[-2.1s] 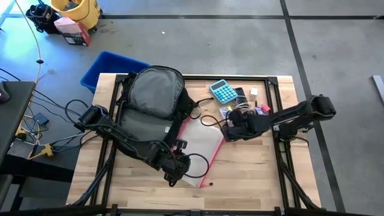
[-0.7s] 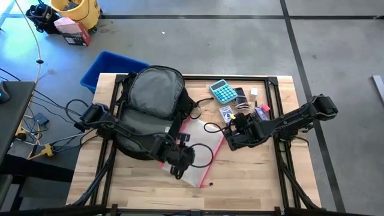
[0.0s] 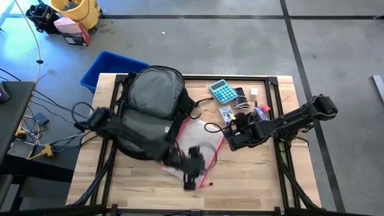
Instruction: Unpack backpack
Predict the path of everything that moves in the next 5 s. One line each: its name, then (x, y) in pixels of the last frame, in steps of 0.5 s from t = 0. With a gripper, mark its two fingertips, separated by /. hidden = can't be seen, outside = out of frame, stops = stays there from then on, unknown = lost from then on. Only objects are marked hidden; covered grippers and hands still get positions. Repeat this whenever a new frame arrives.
white mesh pouch with pink trim: (193, 150) (194, 150) (193, 149) (192, 145) (191, 141) (190, 136) (189, 133) (188, 131) (191, 134) (192, 138) (193, 142)
turquoise calculator: (223, 92) (223, 92) (223, 92) (223, 92) (223, 92) (223, 92) (223, 91) (221, 91) (222, 104) (212, 123) (203, 141)
robot's left gripper: (206, 172)/(206, 173) (210, 169)/(209, 179) (203, 156)/(203, 165) (189, 150)/(190, 152) (180, 138)/(180, 138) (168, 134)/(168, 134) (168, 133)/(168, 133) (170, 131)/(170, 131) (173, 134)/(173, 134) (177, 139)/(177, 139) (184, 148)/(184, 148)
robot's right gripper: (227, 122)/(240, 114) (234, 119)/(247, 113) (234, 119)/(247, 113) (233, 120)/(246, 113) (228, 122)/(240, 114) (227, 114)/(230, 102) (229, 101)/(230, 90) (226, 93)/(227, 89) (231, 109)/(232, 106) (223, 150)/(223, 147) (213, 147)/(214, 144)

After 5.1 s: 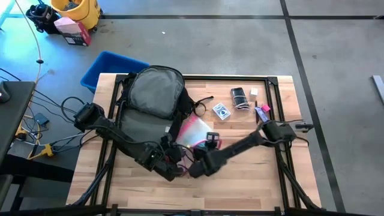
white mesh pouch with pink trim: (193, 143) (195, 144) (194, 144) (194, 144) (192, 145) (190, 146) (191, 148) (193, 150) stops
turquoise calculator: (201, 145) (198, 150) (199, 154) (194, 153) (189, 150) stops
robot's left gripper: (185, 150)/(185, 150) (185, 151)/(185, 151) (185, 152)/(185, 152) (185, 153)/(185, 153) (186, 154)/(186, 154) (186, 159)/(186, 159) (189, 161)/(189, 161) stops
robot's right gripper: (209, 145)/(209, 142) (205, 158)/(205, 146) (211, 155)/(214, 145) (195, 163)/(197, 156) (191, 167)/(192, 161) (184, 160)/(185, 155) (195, 163)/(196, 158) (189, 162)/(190, 157) (196, 161)/(198, 157) (198, 172)/(198, 167) (230, 148)/(233, 144)

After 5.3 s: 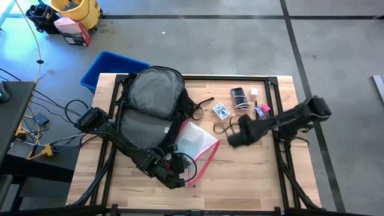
robot's right gripper: (252, 130)/(256, 127) (253, 124)/(261, 121) (253, 121)/(259, 120) (258, 124)/(258, 124) (239, 158)/(239, 158) (210, 169)/(210, 169) (216, 171)/(217, 169) (215, 169)/(218, 163) (227, 167)/(228, 167) (218, 174)/(218, 174) (194, 149)/(195, 149)

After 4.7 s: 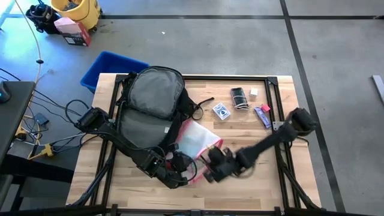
robot's left gripper: (193, 160)/(193, 160) (194, 159)/(194, 159) (185, 164)/(185, 164) (187, 162)/(187, 162) stops
robot's right gripper: (208, 164)/(208, 164) (191, 149)/(193, 147) (199, 169)/(202, 161) (199, 165)/(202, 158) (200, 161)/(205, 156) (195, 163)/(200, 158) (193, 161)/(197, 155) (198, 154)/(203, 149) (197, 159)/(202, 154) (202, 155)/(203, 154) (203, 154)/(203, 154)

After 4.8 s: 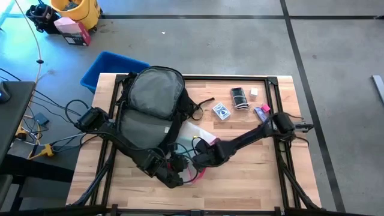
robot's left gripper: (188, 161)/(188, 161) (189, 157)/(189, 157) (189, 156)/(189, 156) (187, 156)/(187, 156) (186, 156)/(186, 156) stops
robot's right gripper: (204, 154)/(204, 154) (205, 154)/(205, 154) (191, 152)/(191, 152) (182, 149)/(187, 144) (194, 161)/(199, 154) (190, 161)/(194, 155) (194, 164)/(197, 157) (225, 139)/(231, 134) (221, 120)/(227, 114) (217, 108)/(226, 102) (216, 114)/(224, 108)

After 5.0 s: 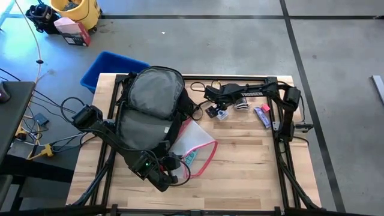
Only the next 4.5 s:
blue and white playing card box: (220, 112) (218, 116) (217, 119) (224, 113) (226, 112) (225, 111) (224, 110) (226, 111) (228, 111) (229, 122)
robot's right gripper: (216, 114)/(224, 108) (214, 119)/(221, 113) (211, 122)/(217, 115) (218, 113)/(224, 106) (220, 115)/(225, 108) (216, 112)/(221, 105) (219, 113)/(225, 104) (222, 114)/(229, 103) (222, 116)/(228, 107) (222, 121)/(228, 114)

